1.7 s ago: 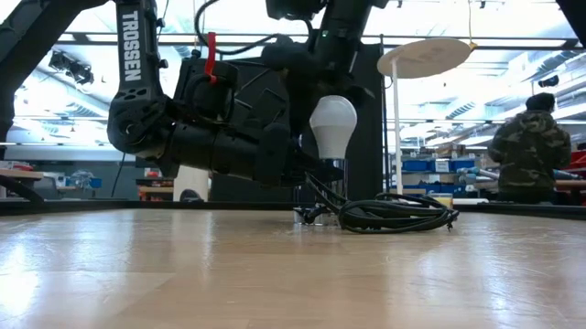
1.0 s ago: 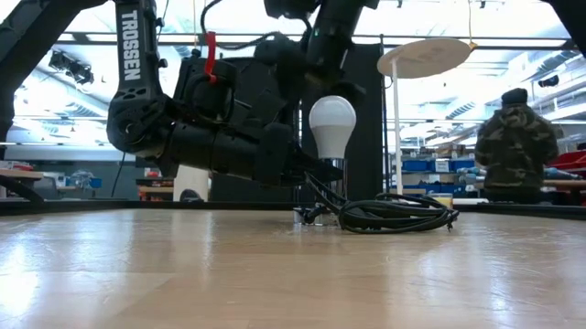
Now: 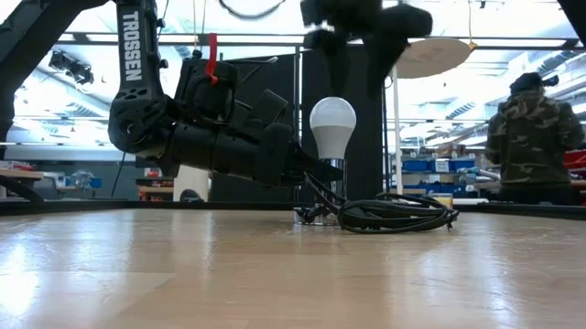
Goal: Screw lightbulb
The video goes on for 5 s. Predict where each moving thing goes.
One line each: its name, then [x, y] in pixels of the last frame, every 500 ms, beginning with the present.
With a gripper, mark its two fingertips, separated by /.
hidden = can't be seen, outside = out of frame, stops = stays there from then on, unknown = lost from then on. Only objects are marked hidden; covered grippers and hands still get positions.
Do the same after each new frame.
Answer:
robot's right gripper: [371, 97]/[336, 98] [353, 118]/[317, 120] [342, 140]/[307, 142] [339, 143]/[313, 145] [328, 147]/[318, 152] [318, 156]/[342, 160] [316, 148]/[346, 156] [324, 119]/[346, 135] [330, 124]/[308, 128] [346, 147]/[309, 147] [329, 149]/[314, 151]

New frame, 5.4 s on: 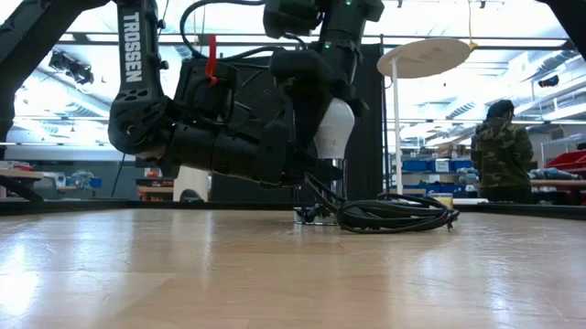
robot's right gripper: [302, 149]/[322, 159] [294, 138]/[316, 149] [298, 94]/[314, 110] [342, 100]/[312, 100] [347, 112]/[317, 116] [343, 130]/[306, 135] [340, 142]/[306, 145] [332, 146]/[309, 149] [312, 147]/[319, 152] [312, 148]/[332, 151] [306, 118]/[318, 137]

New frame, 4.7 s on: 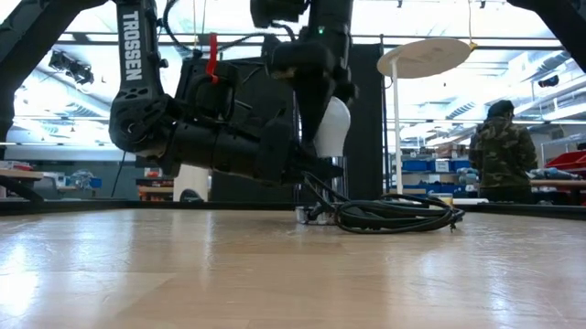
robot's right gripper: [309, 137]/[322, 141] [311, 104]/[318, 131] [344, 94]/[306, 102] [354, 138]/[305, 138] [350, 152]/[319, 155] [320, 149]/[316, 155] [306, 152]/[332, 157] [294, 134]/[321, 143] [302, 89]/[324, 102] [324, 44]/[341, 48] [385, 41]/[397, 48]

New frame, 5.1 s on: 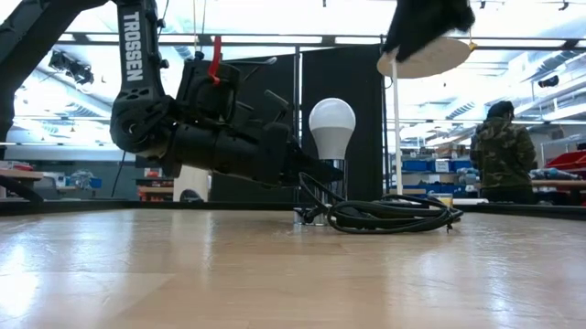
robot's right gripper: [385, 51]/[397, 59] [376, 123]/[382, 132] [340, 155]/[350, 163] [329, 138]/[340, 146] [335, 133]/[344, 146] [350, 135]/[361, 142] [334, 138]/[344, 147] [340, 119]/[345, 137] [347, 143]/[357, 152] [324, 140]/[333, 151] [328, 135]/[339, 149]

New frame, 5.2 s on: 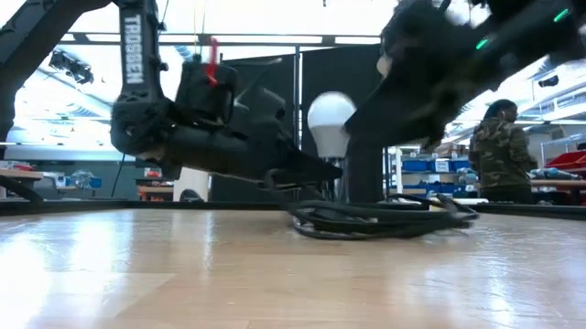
white light bulb: [331, 123] [330, 123] [329, 123] [327, 121] [326, 121] [324, 121] [325, 126] [326, 127] [322, 120] [312, 110] [316, 113]
chrome lamp socket: [331, 192] [330, 192] [328, 192] [328, 192] [326, 192] [325, 192] [326, 193] [326, 193] [324, 191] stops
coiled black power cord: [375, 216] [377, 214] [377, 213] [375, 214] [368, 213] [364, 214] [362, 213] [361, 213] [359, 214] [345, 217] [342, 217]
robot's left gripper: [338, 178]/[342, 174] [339, 178]/[341, 175] [340, 179]/[340, 176] [340, 178]/[339, 174] [337, 179]/[336, 175] [337, 177]/[333, 173] [336, 179]/[337, 175] [334, 180]/[338, 176] [337, 177]/[333, 173] [334, 171]/[322, 166] [335, 173]/[325, 168]
robot's right gripper: [347, 132]/[353, 147] [362, 135]/[370, 143] [340, 148]/[350, 154] [332, 136]/[341, 146] [348, 142]/[358, 149] [327, 139]/[336, 147] [325, 138]/[340, 148] [329, 128]/[348, 141] [331, 132]/[339, 133] [309, 109]/[312, 121] [319, 127]/[321, 141]

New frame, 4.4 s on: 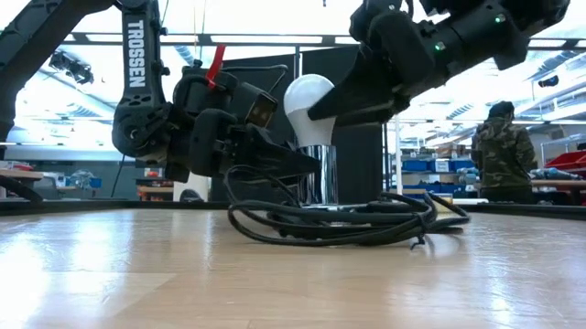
white light bulb: [311, 110] [315, 112] [319, 115] [322, 116] stops
robot's right gripper: [312, 113]/[316, 123] [315, 119]/[317, 134] [332, 105]/[328, 121] [330, 115]/[324, 133] [322, 131]/[305, 141] [332, 134]/[300, 137] [313, 134]/[314, 141] [299, 137]/[335, 145] [286, 117]/[322, 135] [307, 81]/[329, 100] [352, 82]/[309, 90]

